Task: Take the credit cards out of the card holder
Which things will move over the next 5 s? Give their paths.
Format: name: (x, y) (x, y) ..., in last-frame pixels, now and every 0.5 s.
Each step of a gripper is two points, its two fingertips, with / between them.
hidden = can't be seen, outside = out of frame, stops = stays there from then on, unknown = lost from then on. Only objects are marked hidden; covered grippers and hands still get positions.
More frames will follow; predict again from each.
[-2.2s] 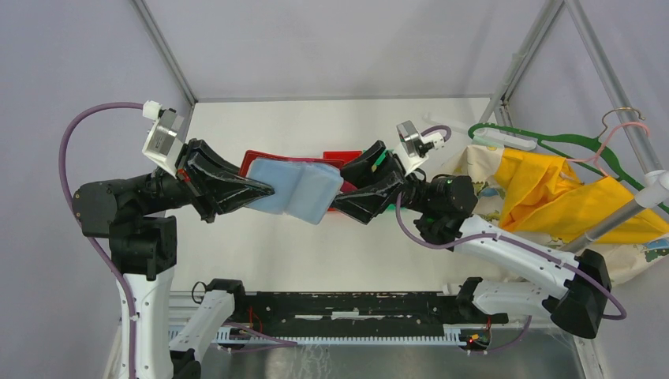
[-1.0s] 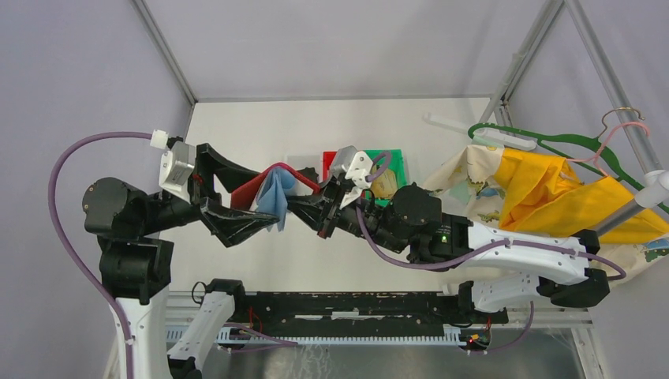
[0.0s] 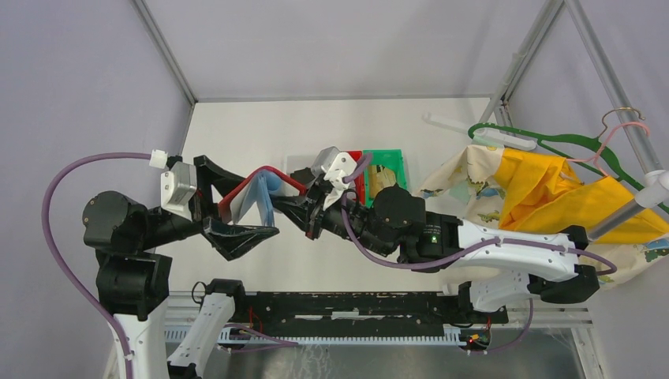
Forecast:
red card holder with blue sleeves: (262, 195) (274, 198) (271, 196) (268, 193) (277, 194) (257, 185) (257, 181) (261, 177) (273, 176) (274, 187) (282, 188)
robot's left gripper: (269, 184)/(278, 223) (271, 183)/(277, 221) (265, 180)/(276, 216) (265, 183)/(276, 218) (264, 177)/(276, 217) (253, 174)/(272, 211) (247, 168)/(269, 201) (242, 164)/(264, 193) (237, 161)/(259, 187) (252, 174)/(268, 206) (256, 177)/(268, 206)
robot's right gripper: (270, 196)/(270, 196) (283, 202)/(283, 201) (265, 198)/(265, 197) (276, 193)/(277, 193) (281, 196)/(281, 196) (265, 185)/(266, 185) (267, 185)/(267, 184) (274, 183)/(274, 183) (283, 185)/(283, 184) (279, 196)/(279, 195) (286, 200)/(286, 199)

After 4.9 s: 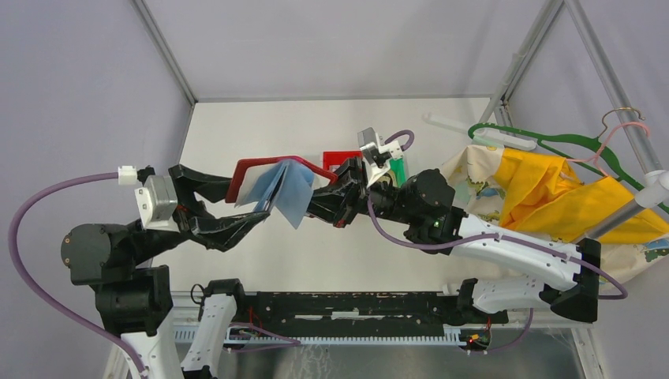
red card holder with blue sleeves: (280, 188) (292, 185) (289, 184) (289, 183) (293, 199) (295, 209) (295, 214) (295, 221) (295, 220) (294, 215) (294, 212)
robot's left gripper: (255, 177)/(268, 205) (261, 187)/(264, 194) (255, 183)/(256, 185) (248, 176)/(249, 177) (259, 198)/(260, 199) (263, 196)/(264, 197) (265, 186)/(269, 201) (263, 180)/(272, 219) (267, 185)/(271, 220) (268, 193)/(269, 208) (270, 196)/(270, 201)
robot's right gripper: (287, 199)/(287, 199) (283, 198)/(283, 198) (286, 199)/(286, 196) (318, 213)/(321, 173) (284, 197)/(293, 163) (291, 213)/(290, 210) (298, 222)/(298, 219) (296, 228)/(295, 225) (294, 225)/(293, 223) stops

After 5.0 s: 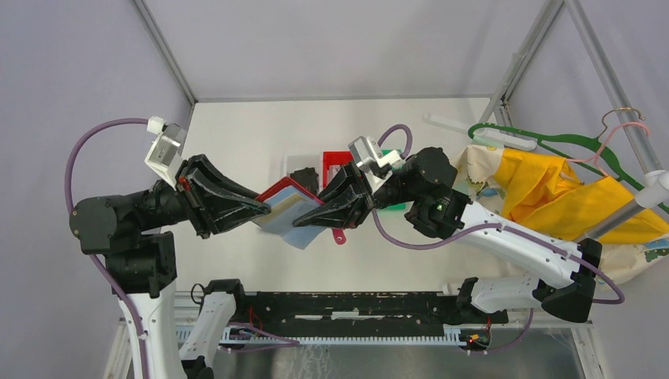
red card holder with blue sleeves: (294, 211) (292, 210) (285, 216) (288, 209) (291, 201) (293, 202) (293, 210) (290, 215) (289, 209) (292, 184) (290, 183)
gold credit card: (280, 211) (278, 210) (273, 214) (276, 210) (279, 203) (280, 203) (279, 209) (275, 213) (274, 208) (275, 183) (275, 183)
silver card with dark stripe: hidden hidden hidden (307, 219) (307, 218) (308, 223) (308, 230) (306, 230) (304, 222) (300, 194) (299, 194)
robot's left gripper: (270, 196)/(270, 201) (269, 196)/(269, 196) (268, 201)/(270, 213) (268, 205)/(268, 205) (268, 199)/(268, 199) (273, 195)/(273, 195) (274, 198)/(275, 208) (277, 207)/(278, 221) (279, 212)/(279, 212) (277, 186)/(277, 186) (277, 184)/(277, 184)
robot's right gripper: (294, 222)/(293, 219) (291, 220)/(290, 217) (283, 223)/(282, 220) (297, 241)/(283, 205) (353, 231)/(346, 171) (291, 217)/(286, 191) (288, 208)/(288, 207) (281, 210)/(281, 210) (281, 207)/(280, 193) (309, 201)/(310, 173) (292, 206)/(291, 193)

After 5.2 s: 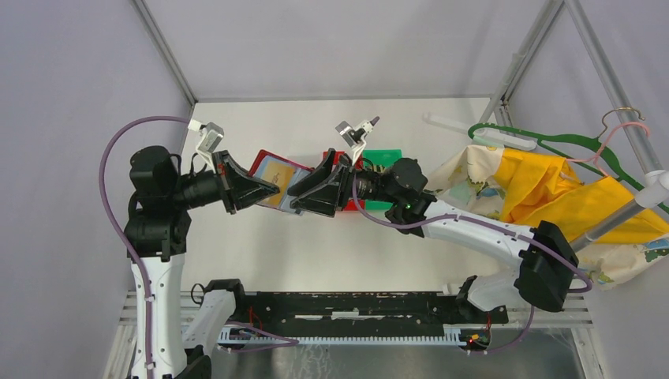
red card holder with blue sleeves: (290, 183) (285, 184) (283, 187) (283, 188) (281, 180) (281, 174) (283, 174) (284, 178) (285, 188) (284, 195) (277, 196)
gold credit card: (275, 183) (272, 186) (271, 190) (274, 191) (283, 190) (302, 215) (319, 262) (318, 268) stops
silver card with dark stripe: (299, 194) (296, 194) (294, 197) (296, 201) (298, 195) (300, 192) (301, 192) (301, 197) (300, 206) (299, 212) (293, 215)
robot's left gripper: (278, 187)/(278, 187) (276, 190)/(276, 190) (276, 191)/(277, 193) (276, 191)/(278, 198) (276, 184)/(276, 184) (274, 179)/(274, 179) (276, 175)/(276, 175) (277, 181)/(277, 181) (277, 189)/(277, 189) (279, 200)/(279, 200) (277, 203)/(278, 206)
robot's right gripper: (290, 202)/(288, 190) (284, 196)/(281, 190) (277, 191)/(277, 191) (281, 192)/(281, 192) (288, 192)/(288, 192) (295, 194)/(293, 190) (296, 188)/(296, 188) (312, 187)/(313, 157) (298, 193)/(294, 166) (282, 189)/(280, 176) (280, 197)/(280, 197)

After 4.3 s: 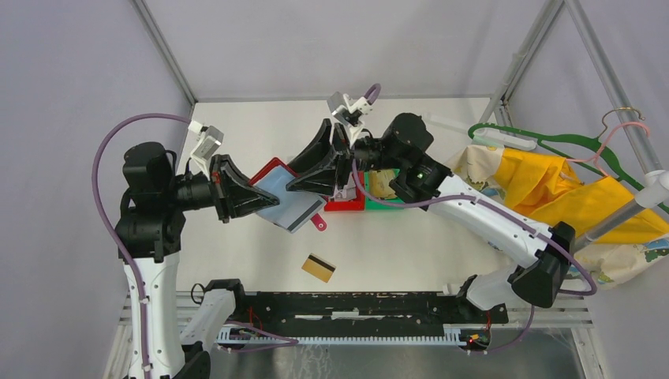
red card holder with blue sleeves: (286, 195) (280, 196) (275, 196) (282, 191) (285, 193) (287, 199) (281, 205) (273, 210) (282, 206) (292, 202) (294, 201)
silver card with dark stripe: (301, 211) (295, 214) (289, 216) (288, 215) (286, 217) (285, 223) (277, 226) (267, 226) (271, 220) (275, 213) (279, 210)
robot's left gripper: (279, 198)/(279, 198) (278, 203)/(278, 203) (274, 194)/(281, 224) (277, 201)/(282, 221) (280, 204)/(280, 204) (281, 207)/(281, 207) (273, 211)/(274, 212) (269, 216)/(269, 216) (268, 202)/(276, 232) (282, 210)/(285, 228) (286, 207)/(285, 221)
robot's right gripper: (287, 185)/(284, 169) (282, 201)/(280, 192) (279, 182)/(279, 182) (292, 175)/(292, 175) (293, 189)/(292, 186) (301, 198)/(292, 170) (290, 203)/(287, 162) (283, 231)/(277, 197) (277, 204)/(277, 204) (304, 194)/(304, 194) (310, 191)/(310, 191)

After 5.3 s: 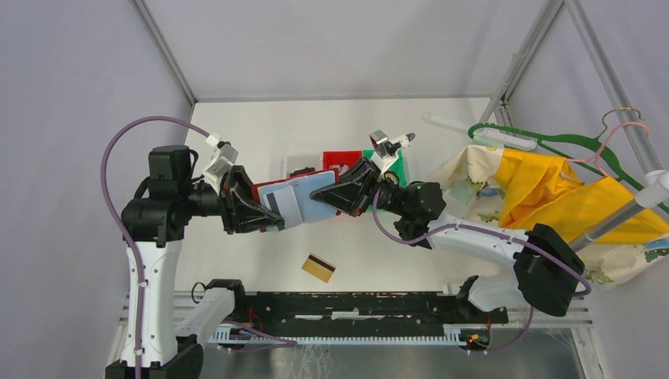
silver card with dark stripe: (281, 208) (284, 203) (280, 200) (280, 197) (282, 201) (283, 203) (286, 206) (288, 209) (289, 210) (293, 213) (298, 215)
robot's left gripper: (285, 211)/(284, 219) (285, 208)/(285, 210) (281, 204)/(281, 205) (279, 202)/(280, 203) (281, 206)/(281, 207) (282, 209)/(282, 210) stops
robot's right gripper: (310, 192)/(310, 192) (312, 200)/(310, 196) (324, 193)/(330, 177) (315, 201)/(322, 185) (296, 214)/(297, 204) (291, 208)/(291, 205) (289, 211)/(289, 211) (299, 214)/(299, 214) (299, 212)/(298, 211) (299, 215)/(299, 215) (308, 216)/(307, 215)

